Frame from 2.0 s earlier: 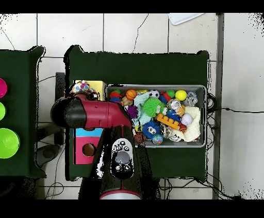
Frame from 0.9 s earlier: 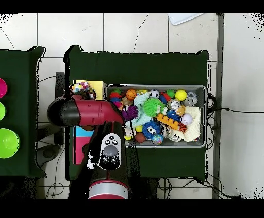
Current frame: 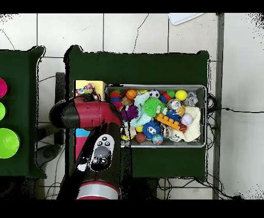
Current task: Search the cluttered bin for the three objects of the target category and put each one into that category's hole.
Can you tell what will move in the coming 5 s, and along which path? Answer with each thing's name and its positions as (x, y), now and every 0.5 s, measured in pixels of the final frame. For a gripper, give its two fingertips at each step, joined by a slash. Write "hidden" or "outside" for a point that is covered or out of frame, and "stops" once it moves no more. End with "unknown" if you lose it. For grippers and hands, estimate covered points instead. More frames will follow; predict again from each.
gripper: (94, 95)/(94, 95) (95, 94)/(95, 94) (91, 95)/(96, 93) (91, 95)/(96, 93) (90, 95)/(96, 94) (90, 97)/(97, 96) (92, 95)/(101, 94) (93, 94)/(102, 92) (92, 89)/(102, 88) (90, 88)/(100, 87) (99, 82)/(109, 82)

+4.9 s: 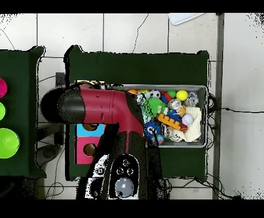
gripper: (94, 86)/(104, 85) (107, 76)/(117, 75) (119, 68)/(129, 67) (121, 67)/(131, 66) (125, 66)/(135, 65) (132, 63)/(142, 62) (138, 64)/(147, 63) (143, 64)/(152, 63) (143, 62)/(152, 61) (138, 71)/(146, 69) (134, 79)/(142, 77)

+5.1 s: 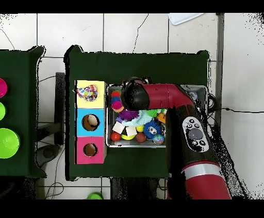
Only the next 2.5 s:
gripper: (133, 80)/(141, 78) (134, 82)/(142, 80) (136, 87)/(143, 84) (136, 89)/(144, 86) (138, 92)/(146, 90) (139, 92)/(146, 90)

